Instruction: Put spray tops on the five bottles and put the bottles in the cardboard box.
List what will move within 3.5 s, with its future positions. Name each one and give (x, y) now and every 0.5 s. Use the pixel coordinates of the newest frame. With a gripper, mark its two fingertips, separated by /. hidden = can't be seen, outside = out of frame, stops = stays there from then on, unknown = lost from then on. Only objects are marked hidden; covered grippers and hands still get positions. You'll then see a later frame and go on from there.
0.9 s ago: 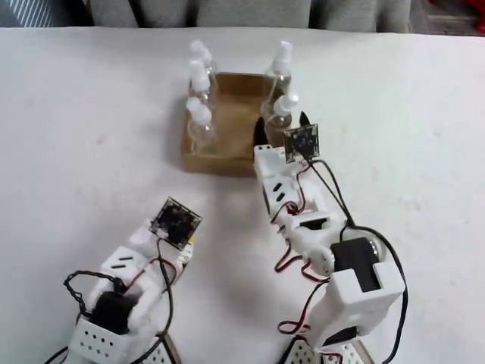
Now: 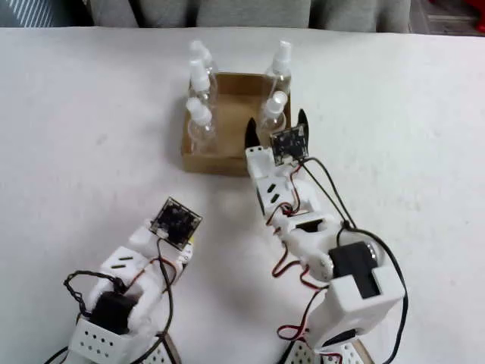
left gripper: (176, 236)/(185, 241) (176, 236)/(185, 241) (176, 236)/(185, 241) (176, 236)/(185, 241) (176, 236)/(185, 241) (168, 240)/(177, 245) (158, 246)/(168, 250) (151, 250)/(160, 253)
right gripper: (252, 118)/(302, 108) (256, 121)/(307, 112) (260, 125)/(312, 115) (271, 140)/(320, 132) (293, 173)/(332, 167) (309, 202)/(337, 198) (322, 230)/(339, 228) (333, 252)/(342, 252)

